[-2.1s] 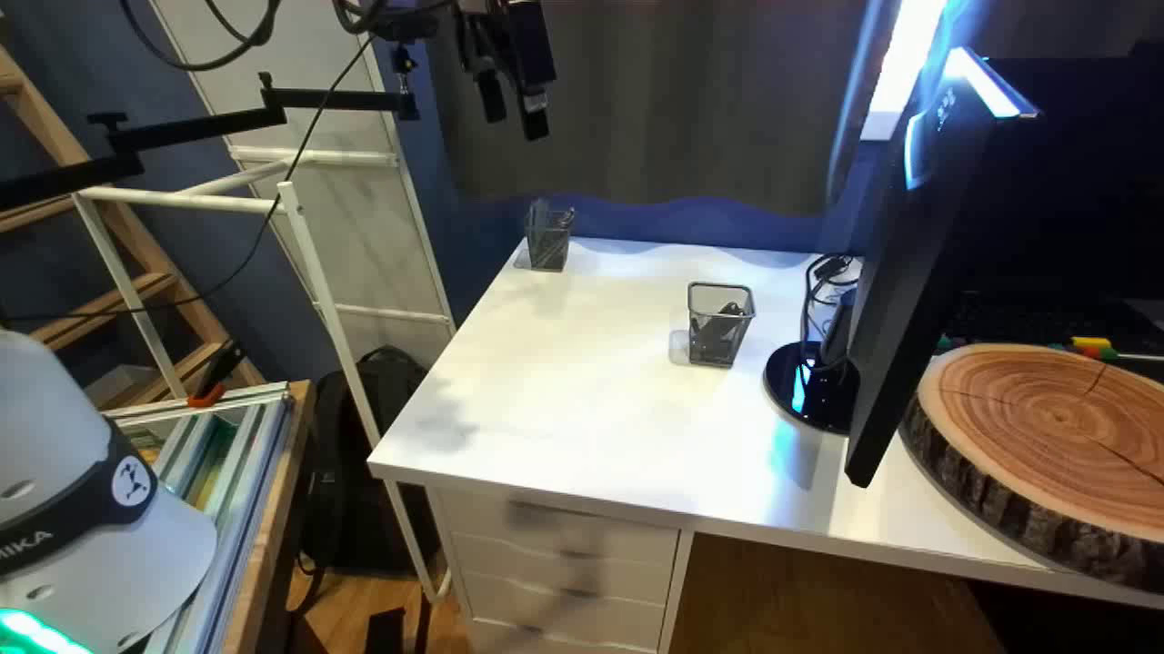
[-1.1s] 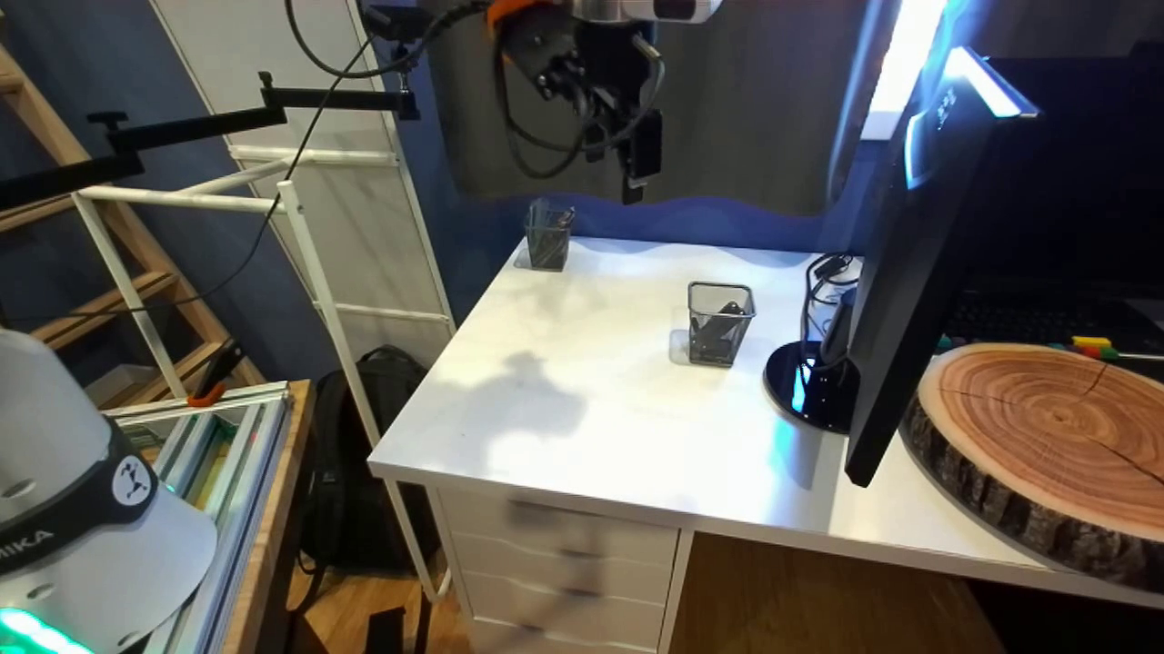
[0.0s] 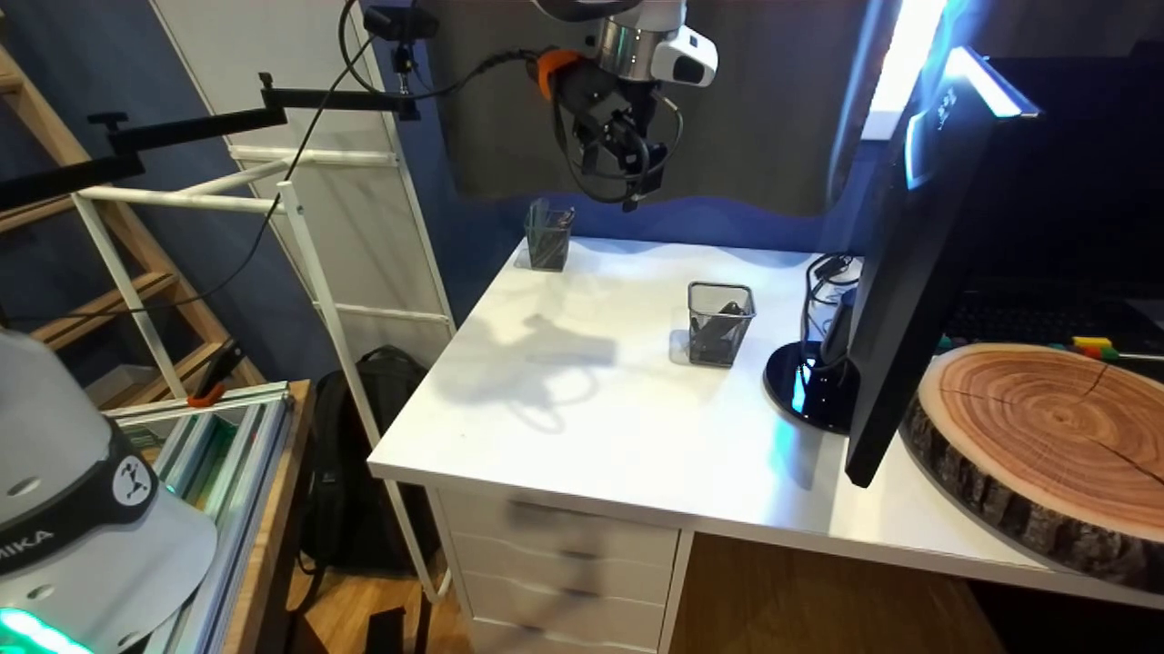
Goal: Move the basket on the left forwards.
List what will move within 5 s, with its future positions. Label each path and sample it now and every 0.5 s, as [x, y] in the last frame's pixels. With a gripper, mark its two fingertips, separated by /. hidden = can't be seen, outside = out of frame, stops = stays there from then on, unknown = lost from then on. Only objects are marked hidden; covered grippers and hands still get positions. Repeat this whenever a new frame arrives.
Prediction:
gripper: [630, 211]/[593, 177] [622, 192]/[579, 162] [633, 194]/[590, 163] [641, 212]/[594, 192] [659, 235]/[617, 215] [637, 237]/[599, 215] [609, 223]/[573, 203] [607, 227]/[571, 207] [620, 240]/[583, 221] stops

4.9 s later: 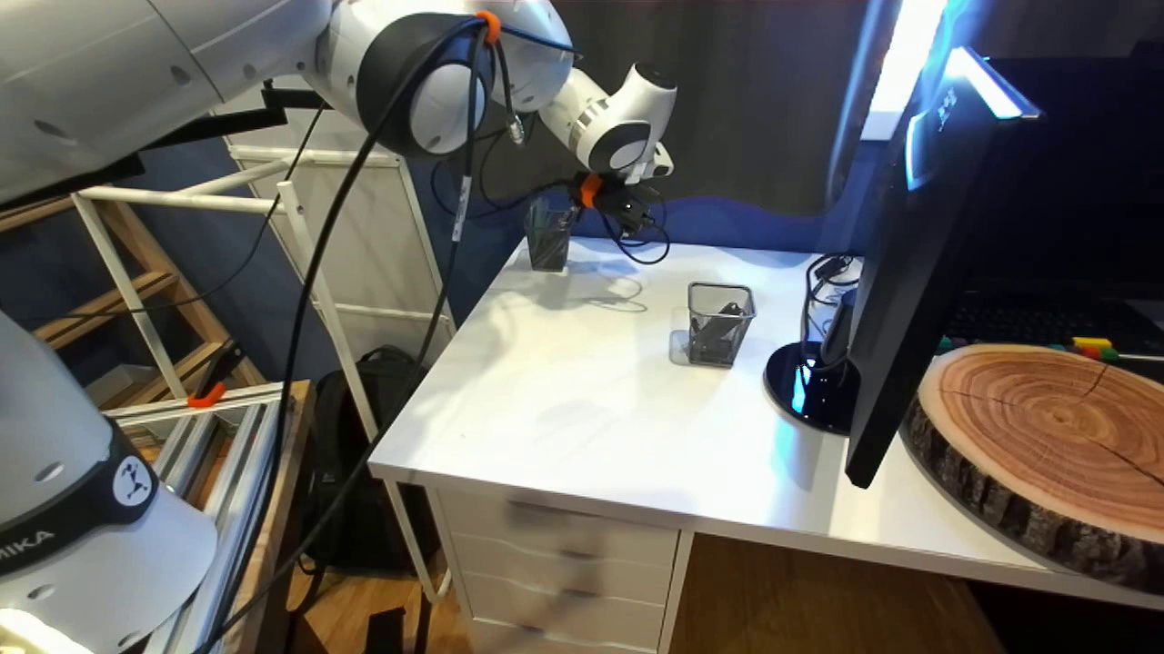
gripper: [619, 241]/[583, 222] [614, 239]/[578, 220] [606, 234]/[570, 215] [616, 228]/[580, 208] [617, 240]/[581, 221] [610, 243]/[574, 224] [603, 243]/[567, 223] [596, 234]/[561, 214] [589, 238]/[561, 222] [578, 233]/[569, 228] [574, 230]/[571, 229]

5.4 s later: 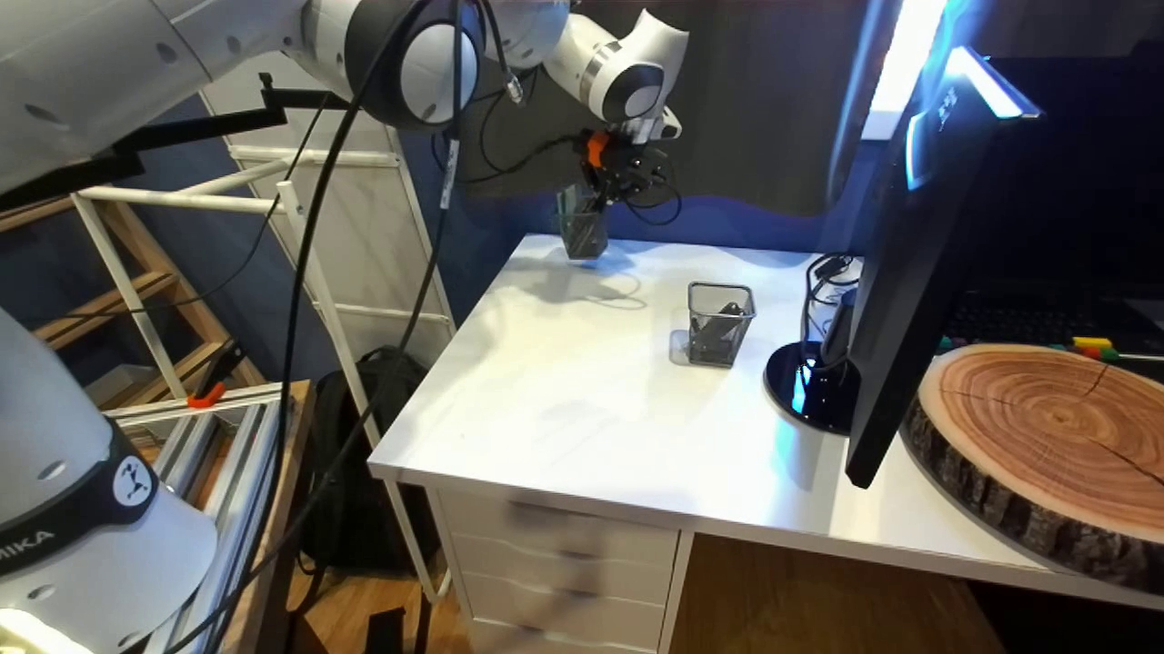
black mesh basket with pens: [584, 223] [599, 225] [610, 215] [611, 223] [613, 253] [616, 277] [614, 291] [626, 302] [634, 310] stops
gripper: [604, 212]/[602, 210] [631, 214]/[628, 212] [634, 200]/[632, 198] [633, 202]/[632, 199] [620, 247]/[619, 245] [620, 265]/[620, 262] [613, 277]/[614, 274] [625, 284]/[626, 282] [634, 302]/[634, 297] [639, 325]/[640, 299] [653, 288]/[636, 251]

